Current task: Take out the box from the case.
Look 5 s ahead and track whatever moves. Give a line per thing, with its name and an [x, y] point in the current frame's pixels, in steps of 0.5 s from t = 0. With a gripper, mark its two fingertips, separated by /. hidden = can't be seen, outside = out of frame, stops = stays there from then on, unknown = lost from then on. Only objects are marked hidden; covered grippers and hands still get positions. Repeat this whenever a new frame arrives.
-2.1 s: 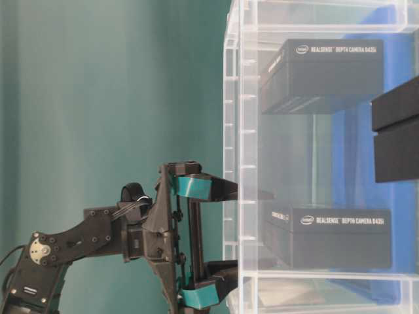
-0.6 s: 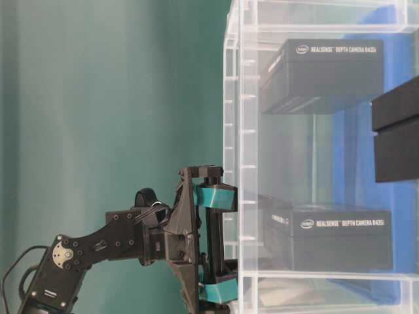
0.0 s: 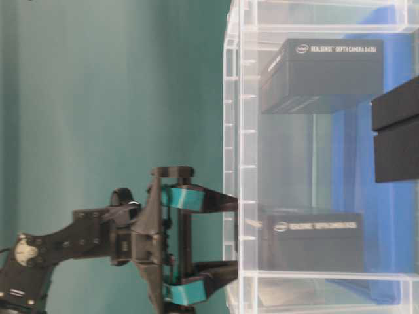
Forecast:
black RealSense camera box: [301, 239] [215, 241] [178, 247] [140, 253] [116, 259] [108, 267] [101, 274] [115, 285] [142, 297] [169, 309] [272, 313]
robot's left gripper: [265, 256]/[263, 211] [189, 257]/[184, 211] [105, 272]/[99, 225] [99, 274]/[93, 227] [99, 274]/[93, 227] [98, 273]/[93, 226] [93, 285]/[86, 229] outside/[43, 272] outside outside outside

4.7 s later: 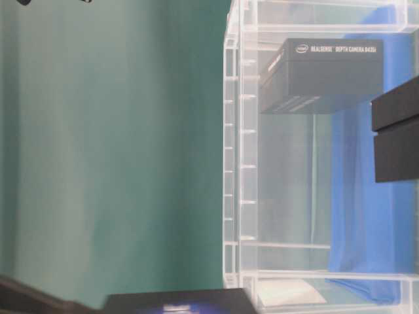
black RealSense camera box: [180, 313] [334, 313] [402, 313] hidden hidden hidden hidden hidden hidden [418, 313] [418, 313]

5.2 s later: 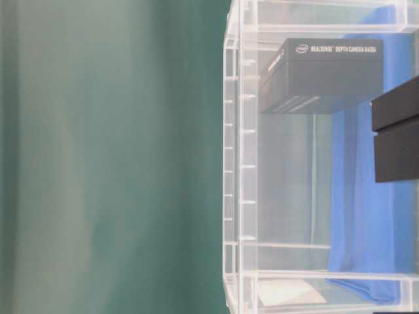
robot's right gripper: outside outside outside outside [179, 11]/outside [191, 94]/[199, 25] [196, 115]/[204, 46] [195, 115]/[204, 46] [212, 117]/[221, 48] [230, 116]/[240, 48] [250, 118]/[260, 52]

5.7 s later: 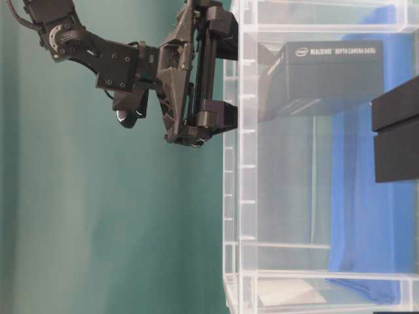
black RealSense camera box: [323, 78] [321, 77] [318, 76] [289, 73] [244, 69] [194, 69] [175, 70] [172, 71] [173, 67] [162, 43] [161, 23]
robot's right gripper: [268, 123]/[277, 57] [276, 120]/[285, 55] [273, 112]/[280, 64] [264, 114]/[270, 66] [206, 106]/[212, 58] [147, 105]/[155, 56] [131, 105]/[139, 56] [131, 106]/[139, 56] [130, 104]/[138, 53] [116, 85]/[122, 26] [91, 48]/outside

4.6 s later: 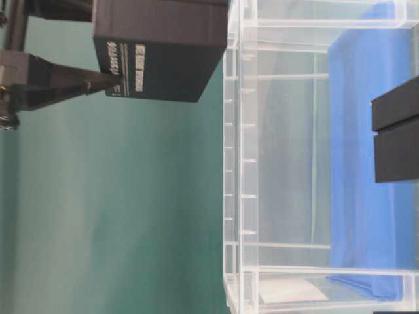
black RealSense camera box: [160, 38] [162, 19] [164, 0] [290, 0] hidden hidden [418, 0] stops
robot's right gripper: [112, 83]/[120, 21] [83, 38]/outside [86, 5]/outside outside outside outside outside outside outside outside outside

